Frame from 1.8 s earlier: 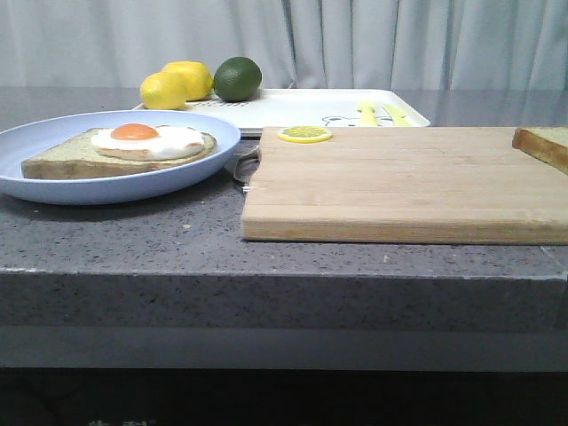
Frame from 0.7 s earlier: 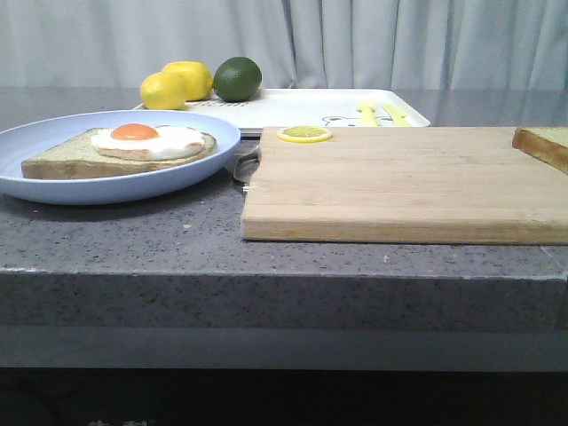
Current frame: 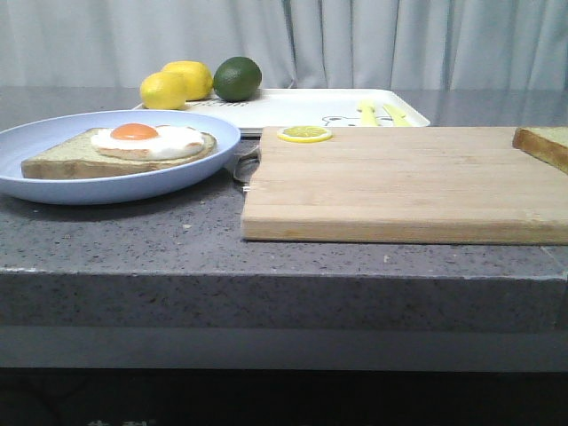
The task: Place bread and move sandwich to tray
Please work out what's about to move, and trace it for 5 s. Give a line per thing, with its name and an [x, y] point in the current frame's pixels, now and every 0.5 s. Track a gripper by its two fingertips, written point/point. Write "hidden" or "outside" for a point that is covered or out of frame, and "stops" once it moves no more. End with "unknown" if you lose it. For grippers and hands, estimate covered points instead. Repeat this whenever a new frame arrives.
plain bread slice: [545, 146] [545, 146] [545, 146] [545, 146] [545, 146] [545, 146] [545, 146] [545, 146] [543, 148] [540, 93] [333, 31]

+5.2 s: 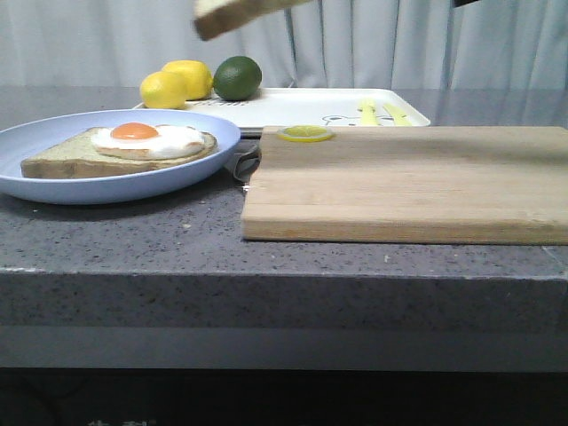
plain bread slice: [248, 9] [109, 77] [120, 106] [117, 108] [118, 113] stops
robot's right gripper: outside [188, 42]/[194, 56] [193, 73]/[201, 93] [180, 60]/[192, 92] [247, 56]/[261, 87] outside outside outside outside outside outside

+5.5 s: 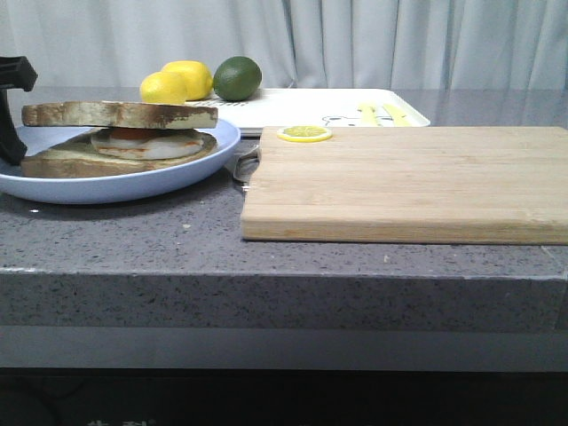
plain bread slice: [120, 115] [130, 65] [140, 14] [190, 25] [251, 53] [267, 67] [272, 68] [275, 71] [278, 74] stops
light blue plate: [111, 160] [113, 104] [115, 49] [171, 58] [242, 84] [260, 96] [265, 92] [267, 96] [269, 102] stops
bread slice with fried egg: [120, 154] [118, 97] [116, 41] [174, 52] [248, 80] [265, 94] [271, 96] [273, 97] stops
robot's left gripper: outside/[13, 170] outside outside [96, 10]/[99, 8] [182, 79]/[184, 77] [202, 102]/[204, 100] [210, 96]/[212, 95] [206, 98]/[229, 82] [187, 46]/[206, 30] [203, 3]/[203, 3] outside

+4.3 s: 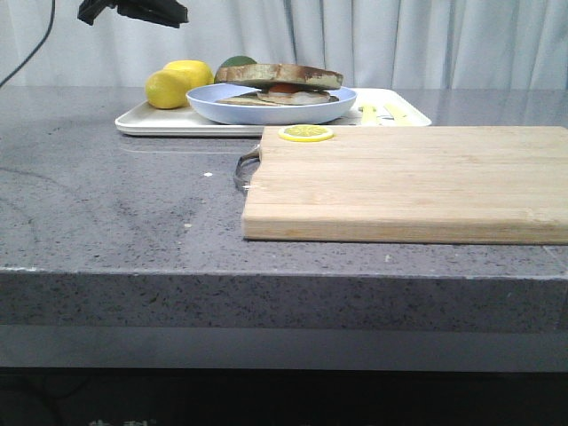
robot's left gripper: [188, 23]/[188, 23] outside outside [22, 60]/[22, 60] outside outside outside outside outside outside outside

